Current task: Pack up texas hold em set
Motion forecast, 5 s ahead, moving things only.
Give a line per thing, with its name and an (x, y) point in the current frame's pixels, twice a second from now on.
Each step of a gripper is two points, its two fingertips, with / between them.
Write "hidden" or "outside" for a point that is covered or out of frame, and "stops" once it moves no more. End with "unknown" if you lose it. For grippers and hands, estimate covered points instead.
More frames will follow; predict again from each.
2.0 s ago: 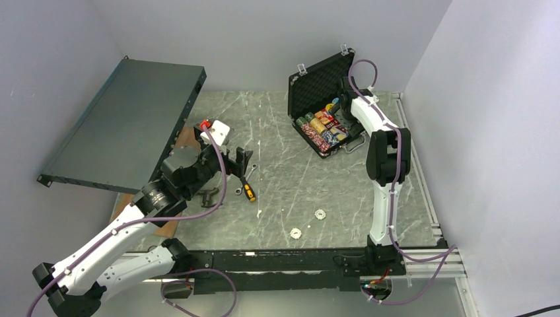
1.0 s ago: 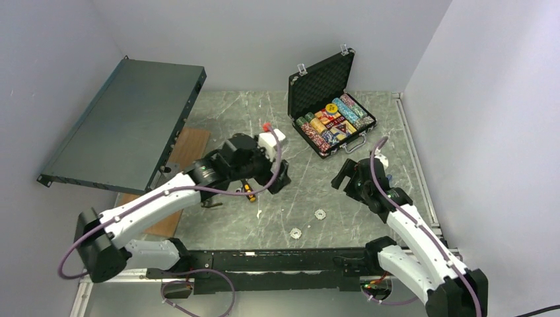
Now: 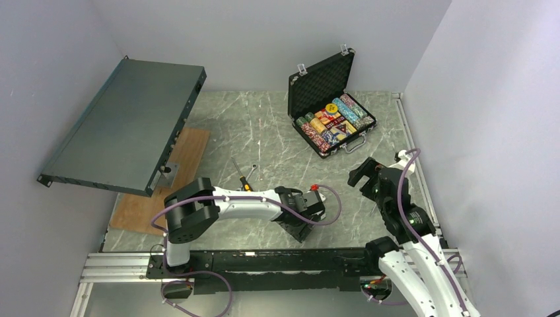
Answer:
white poker chip: hidden hidden hidden hidden hidden (284, 170) (283, 160) (284, 159) (284, 158) hidden hidden
robot's left gripper: (286, 227)/(300, 239) (289, 227)/(300, 238) (292, 230)/(300, 237) (291, 228)/(298, 235) (283, 193)/(290, 197) (281, 167)/(288, 166) (279, 158)/(285, 155) stops
robot's right gripper: (352, 172)/(374, 184) (354, 172)/(376, 184) (354, 172)/(376, 184) (356, 172)/(377, 185) (348, 174)/(370, 186) (295, 193)/(315, 190) (282, 171)/(299, 167) (279, 159)/(291, 157) (279, 157)/(288, 157) (280, 156)/(285, 155) (282, 154)/(282, 154)

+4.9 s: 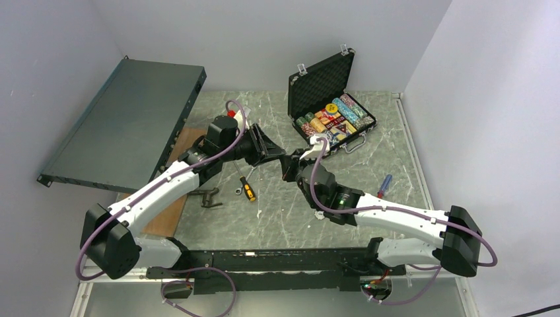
robot's left gripper: (279, 156)/(285, 152) (254, 151)/(275, 149) (243, 140)/(265, 151) (264, 155)/(282, 173) (269, 159)/(286, 178) (268, 158)/(285, 178) (268, 158)/(285, 177) (270, 160)/(287, 179) (272, 165)/(288, 183) (278, 171)/(294, 188) (314, 193)/(329, 208)
robot's right gripper: (282, 154)/(282, 154) (317, 147)/(317, 147) (349, 133)/(349, 133) (362, 126)/(362, 126) (364, 124)/(364, 124) (364, 124)/(365, 125) (359, 127)/(368, 135) (331, 167)/(352, 175) (313, 187)/(335, 190) (352, 164)/(372, 177) (396, 166)/(413, 185)

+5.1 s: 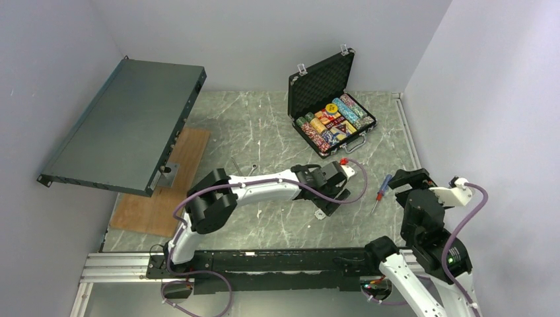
robot's left gripper: (318, 197)/(332, 210) (314, 207)/(327, 221) (316, 210)/(325, 220) (313, 206)/(319, 214) (294, 173)/(301, 181) (272, 164)/(279, 172) (275, 165)/(281, 172) (275, 165)/(282, 173) (275, 168)/(279, 173) (261, 153)/(279, 172) (262, 154)/(281, 173)
robot's right gripper: (401, 170)/(418, 188) (400, 171)/(418, 189) (399, 171)/(417, 189) (399, 171)/(416, 188) (381, 170)/(400, 186) (325, 160)/(340, 169) (287, 159)/(293, 161) (277, 167)/(280, 168) (277, 170)/(277, 170) (315, 154)/(315, 154) (365, 127)/(365, 127)

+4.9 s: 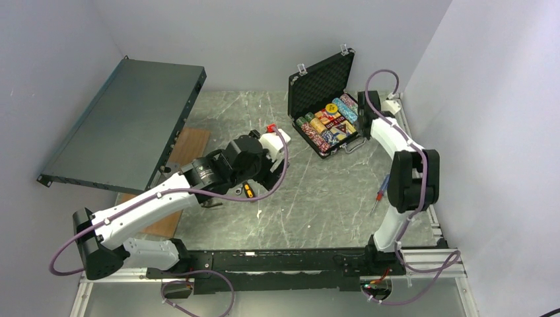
robot's left gripper: (262, 154)/(281, 172) (263, 155)/(282, 174) (264, 155)/(282, 175) (264, 156)/(283, 175) (264, 156)/(282, 175) (262, 155)/(281, 174) (262, 155)/(281, 174) (261, 154)/(280, 173) (237, 144)/(262, 160) stops
robot's right gripper: (363, 131)/(363, 132) (370, 110)/(370, 110) (369, 113)/(369, 113) (362, 111)/(369, 116) (363, 117)/(374, 123) (369, 109)/(371, 110) (367, 113)/(367, 113) (362, 111)/(369, 115) (319, 83)/(330, 96) (307, 64)/(318, 80) (312, 70)/(322, 83)

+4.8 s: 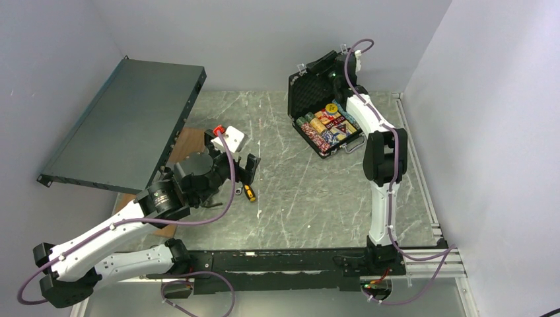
black poker case: (331, 104) (333, 116) (335, 122) stops
robot's left gripper: (234, 142)/(260, 158) (234, 142)/(260, 158) (237, 143)/(263, 160) (244, 147)/(269, 164) (300, 163)/(314, 181) (324, 140)/(337, 148) (323, 131)/(330, 133) (328, 140)/(332, 140) stops
robot's right gripper: (309, 66)/(318, 82) (324, 84)/(336, 97) (331, 121)/(346, 135) (350, 142)/(371, 153) (369, 137)/(388, 150) (370, 142)/(379, 150) (355, 142)/(361, 147) (345, 137)/(348, 139) (340, 137)/(340, 137) (339, 146)/(339, 146) (341, 148)/(341, 148)

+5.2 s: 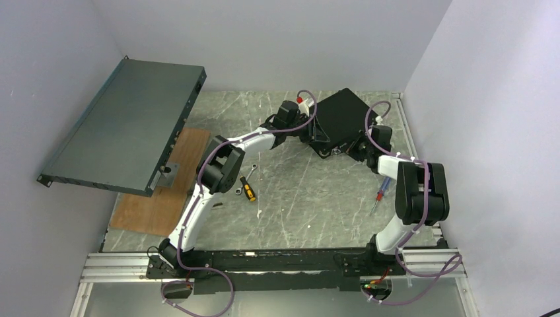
robot's right gripper: (341, 149)/(341, 149) (342, 152)/(342, 152) (339, 158)/(339, 158) (338, 147)/(344, 150) (336, 152)/(338, 153) (336, 153)/(341, 159) (339, 153)/(343, 160) (360, 118)/(372, 131) (373, 126)/(379, 132) (376, 127)/(380, 132) (376, 129)/(378, 131)

